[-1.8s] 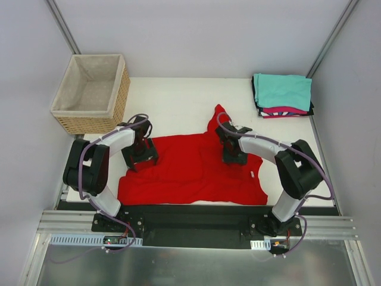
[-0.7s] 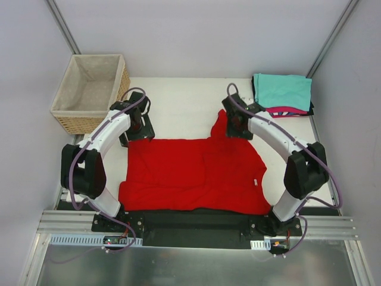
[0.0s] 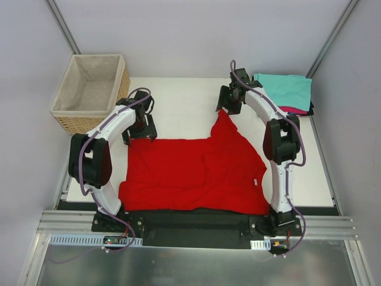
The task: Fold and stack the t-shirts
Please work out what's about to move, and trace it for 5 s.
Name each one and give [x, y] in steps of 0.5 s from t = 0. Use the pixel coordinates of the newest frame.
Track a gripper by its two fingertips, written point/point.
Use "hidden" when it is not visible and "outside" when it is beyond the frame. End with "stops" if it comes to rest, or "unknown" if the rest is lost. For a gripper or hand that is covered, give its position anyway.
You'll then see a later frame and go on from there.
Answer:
robot's right gripper: [217, 111]/[228, 113] [212, 110]/[222, 113] [210, 117]/[219, 120] [220, 124]/[230, 126] [226, 118]/[237, 120] [246, 117]/[256, 121] [235, 115]/[244, 120] [235, 114]/[243, 119] [234, 113]/[242, 118] [232, 112]/[239, 117] [231, 114]/[233, 116]

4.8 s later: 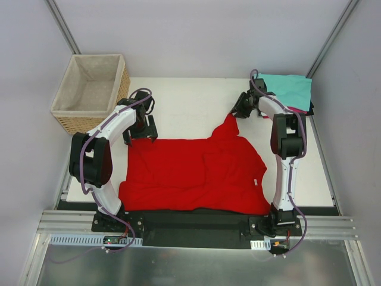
red t-shirt: [199, 173] [199, 173] [199, 173] [199, 173] [199, 173] [199, 173] [199, 173] [198, 172] [195, 163] [195, 156] [195, 152]
robot's left gripper: [131, 145]/[150, 142] [133, 145]/[148, 142] [128, 147]/[146, 139] [125, 141]/[139, 136] [120, 140]/[132, 137] [129, 137]/[140, 133] [132, 138]/[141, 135] [133, 138]/[133, 138] [134, 120]/[135, 119] [133, 119]/[133, 119] [126, 119]/[127, 119]
robot's right gripper: [231, 113]/[234, 116] [232, 115]/[232, 115] [232, 118]/[232, 118] [231, 119]/[231, 119] [229, 120]/[229, 120] [228, 120]/[228, 120] [228, 120]/[228, 120] [230, 120]/[230, 120] [238, 106]/[238, 106] [242, 96]/[242, 96] [246, 92]/[246, 92]

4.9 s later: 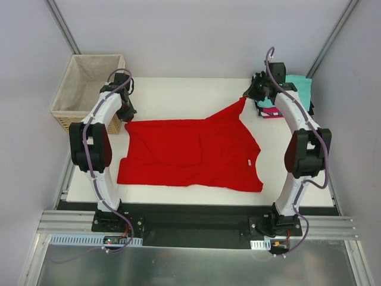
red t-shirt: [195, 152] [195, 154] [195, 157] [194, 160] [192, 163] stops
robot's left gripper: [128, 121]/[128, 121] [125, 121]/[125, 120] [121, 131]/[122, 131] [120, 143]/[121, 143] [121, 151]/[121, 150] [124, 163]/[136, 158] [124, 162]/[140, 153] stops
robot's right gripper: [245, 95]/[245, 95] [251, 95]/[251, 95] [255, 112]/[255, 112] [257, 129]/[257, 129] [253, 150]/[253, 150] [245, 166]/[245, 166] [240, 161]/[258, 163] [220, 160]/[237, 160] [215, 159]/[232, 159] [221, 151]/[238, 152] [223, 157]/[239, 158]

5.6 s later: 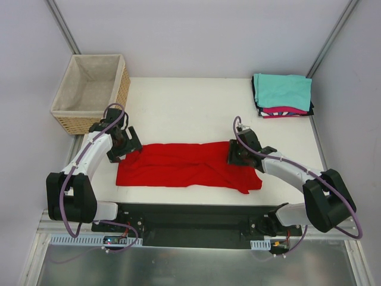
red t-shirt: [192, 165] [192, 165] [192, 165] [192, 165] [192, 165] [192, 166] [192, 166] [192, 166] [196, 164] [204, 161] [210, 159]
robot's left gripper: [121, 160]/[139, 152] [121, 160]/[139, 152] [121, 160]/[139, 152] [122, 160]/[139, 152] [122, 160]/[140, 152] [122, 160]/[140, 152] [122, 159]/[140, 151] [122, 159]/[140, 151] [122, 159]/[139, 151] [123, 160]/[140, 152] [136, 140]/[151, 133]
robot's right gripper: [227, 160]/[235, 161] [230, 163]/[233, 163] [233, 163]/[233, 163] [219, 167]/[219, 167] [207, 174]/[207, 174] [205, 169]/[221, 165] [220, 161]/[236, 161] [219, 168]/[234, 167] [221, 167]/[237, 167] [236, 162]/[252, 164] [240, 159]/[256, 161]

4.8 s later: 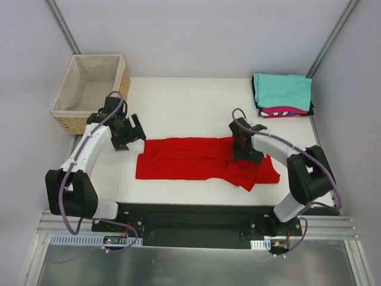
robot's left gripper: [129, 148]/[145, 140] [141, 148]/[156, 142] [142, 147]/[155, 142] [144, 142]/[153, 137] [146, 144]/[152, 141] [144, 144]/[149, 141] [144, 142]/[146, 141] [143, 143]/[148, 140] [143, 145]/[148, 141] [145, 143]/[147, 141] [144, 142]/[144, 142]

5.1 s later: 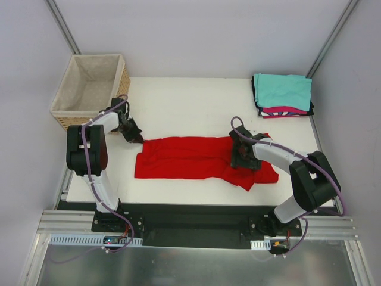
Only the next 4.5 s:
red t-shirt: [209, 159] [208, 157] [208, 157] [208, 156] [210, 157] [213, 158] [214, 158] [214, 158] [217, 160] [219, 161]
robot's left gripper: [143, 141]/[144, 141] [146, 134]/[146, 134] [147, 130]/[147, 130] [146, 129]/[148, 127] [145, 131]/[152, 124] [147, 129]/[154, 122] [149, 124]/[157, 119] [144, 127]/[154, 124] [142, 128]/[152, 125] [145, 132]/[155, 129]
robot's right gripper: [237, 167]/[252, 169] [237, 167]/[252, 169] [236, 168]/[252, 170] [236, 169]/[252, 171] [239, 169]/[255, 170] [250, 170]/[266, 172] [252, 159]/[271, 164] [241, 165]/[257, 171] [247, 171]/[263, 179] [250, 170]/[265, 180]

